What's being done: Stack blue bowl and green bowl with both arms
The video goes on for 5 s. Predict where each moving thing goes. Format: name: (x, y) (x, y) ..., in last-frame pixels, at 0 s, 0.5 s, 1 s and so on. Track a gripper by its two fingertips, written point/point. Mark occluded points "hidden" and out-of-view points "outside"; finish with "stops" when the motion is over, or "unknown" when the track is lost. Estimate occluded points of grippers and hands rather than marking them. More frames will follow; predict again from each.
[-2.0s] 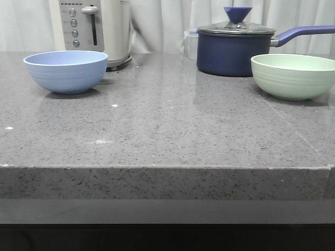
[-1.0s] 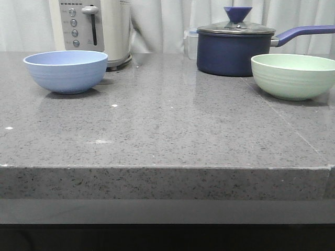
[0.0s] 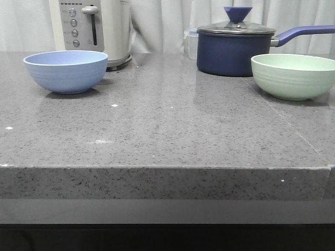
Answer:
green bowl: (295, 76) (295, 76) (295, 76) (295, 76) (295, 76) (295, 76) (295, 74) (247, 75) (192, 76) (173, 78) (180, 80)
robot's right gripper: outside outside outside outside outside (316, 62)/outside (327, 67)/(330, 68) (286, 39)/(289, 39) (195, 52)/(198, 52) (198, 62)/(200, 63) (193, 62)/(209, 64)

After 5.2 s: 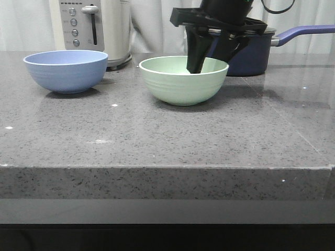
blue bowl: (66, 72) (66, 72) (66, 72) (66, 72) (66, 72) (66, 72) (66, 72) (66, 72) (73, 63) (90, 40) (108, 17)
robot's left gripper: outside outside outside outside outside outside outside outside/(15, 13) (22, 58)/(45, 56) (35, 57)/(37, 56) outside
robot's right gripper: (192, 61)/(211, 63) (209, 14)/(233, 15) outside (278, 47)/(278, 47) (233, 70)/(233, 70) stops

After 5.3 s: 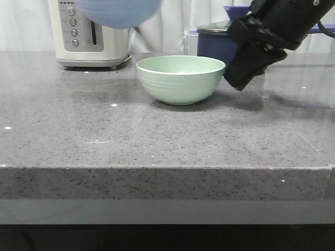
blue bowl: (118, 4) (171, 37) (179, 57) (180, 60) stops
robot's left gripper: outside (140, 19)/(142, 19) (144, 33)/(146, 33) (137, 16)/(152, 14) outside outside outside outside outside outside outside
robot's right gripper: (232, 69)/(232, 69) (232, 69)/(232, 69) (232, 69)/(232, 69) (232, 69)/(232, 69) (232, 69)/(232, 69) (248, 63)/(248, 63) outside outside outside stops

